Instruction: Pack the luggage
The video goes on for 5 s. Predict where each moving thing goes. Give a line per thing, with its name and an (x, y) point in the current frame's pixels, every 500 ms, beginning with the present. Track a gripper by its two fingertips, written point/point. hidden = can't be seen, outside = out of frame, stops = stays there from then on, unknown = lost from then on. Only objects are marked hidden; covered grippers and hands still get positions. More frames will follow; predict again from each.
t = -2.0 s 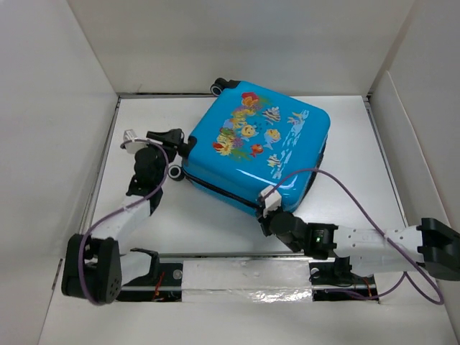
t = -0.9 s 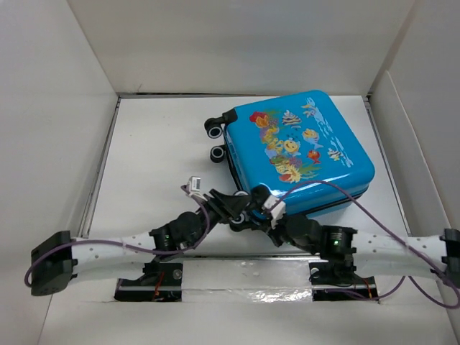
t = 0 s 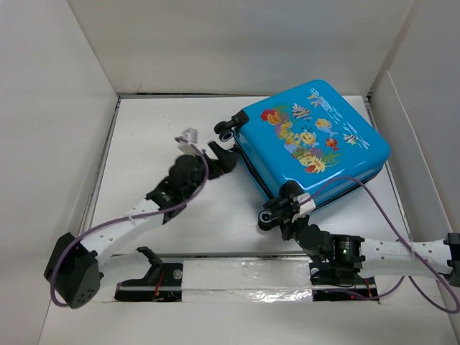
blue suitcase with fish pictures: (309, 148) (309, 148) (309, 148) (309, 148) (309, 147) (290, 132) (279, 129) (297, 132) (285, 142) (289, 146) (297, 146)
robot's left gripper: (220, 161)/(239, 155) (196, 132)/(219, 136) (206, 133)/(228, 143) (216, 124)/(234, 135) (220, 128)/(232, 135) (213, 148)/(227, 150) (218, 164)/(231, 165) (234, 165)/(246, 166) (223, 184)/(234, 186) (224, 190)/(234, 192) (261, 203)/(265, 206)
robot's right gripper: (274, 214)/(274, 214) (276, 216)/(276, 216) (276, 215)/(276, 215) (274, 215)/(274, 215) (278, 213)/(278, 213) (302, 194)/(302, 194) (305, 186)/(305, 186) (270, 181)/(270, 181) (228, 185)/(228, 185) (226, 191)/(226, 191) (246, 197)/(246, 197)

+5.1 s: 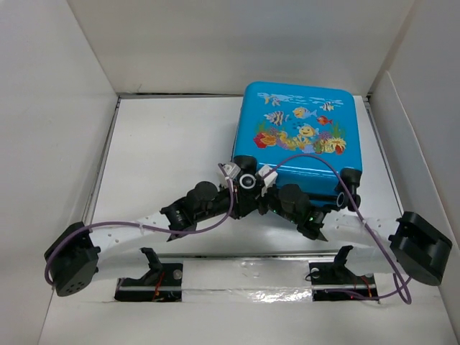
robot's left gripper: (259, 204)/(260, 205) (240, 205)/(247, 210) (219, 192)/(227, 193) (226, 184)/(233, 185) (236, 185)/(242, 186) (240, 187)/(246, 189) (241, 188)/(247, 189) (238, 186)/(244, 188) (237, 185)/(242, 186) (239, 190)/(244, 191) (241, 189)/(247, 191)
robot's right gripper: (243, 196)/(243, 196) (230, 204)/(245, 191) (232, 214)/(251, 198) (228, 198)/(250, 185) (236, 198)/(259, 185) (242, 184)/(265, 173) (230, 184)/(252, 172) (231, 181)/(251, 172) (237, 182)/(251, 175) stops

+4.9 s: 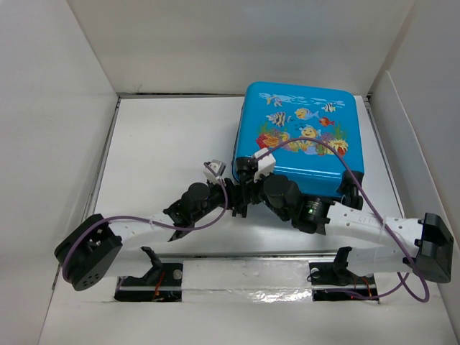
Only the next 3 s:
blue suitcase with fish pictures: (298, 147) (298, 147) (298, 147) (303, 144) (305, 145) (302, 151) (304, 158)
robot's left gripper: (240, 189)/(247, 191) (245, 190)/(247, 191) (232, 184)/(234, 184) (222, 166)/(224, 166) (239, 156)/(241, 156) (174, 148)/(191, 135) (149, 156)/(172, 155)
robot's right gripper: (238, 182)/(252, 175) (238, 182)/(252, 175) (238, 183)/(252, 175) (237, 185)/(250, 177) (249, 181)/(262, 173) (226, 192)/(246, 175) (287, 182)/(308, 164)

